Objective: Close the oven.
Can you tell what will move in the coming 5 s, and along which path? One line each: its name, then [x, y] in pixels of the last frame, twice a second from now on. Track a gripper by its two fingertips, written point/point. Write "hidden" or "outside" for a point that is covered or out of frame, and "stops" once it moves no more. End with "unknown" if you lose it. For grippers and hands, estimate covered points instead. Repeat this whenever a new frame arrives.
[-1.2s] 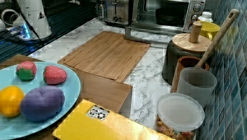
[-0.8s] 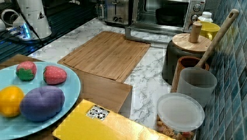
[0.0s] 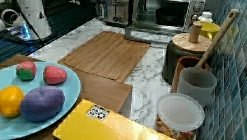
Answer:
glass oven door: [156, 33] [156, 33] [156, 33] [156, 33] [156, 33] [156, 33] [156, 33] [157, 31] [158, 27] [158, 23] [159, 18]
robot gripper: outside outside [147, 28]/[149, 27] [147, 30]/[149, 29] [148, 32]/[151, 32] [148, 35]/[152, 36] [149, 38]/[152, 38] [150, 35]/[153, 36] [152, 30]/[154, 30] [154, 25]/[156, 25] outside

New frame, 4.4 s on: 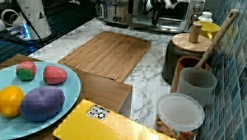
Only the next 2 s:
glass oven door: [158, 24] [159, 19] [160, 14] [161, 11] [161, 9]

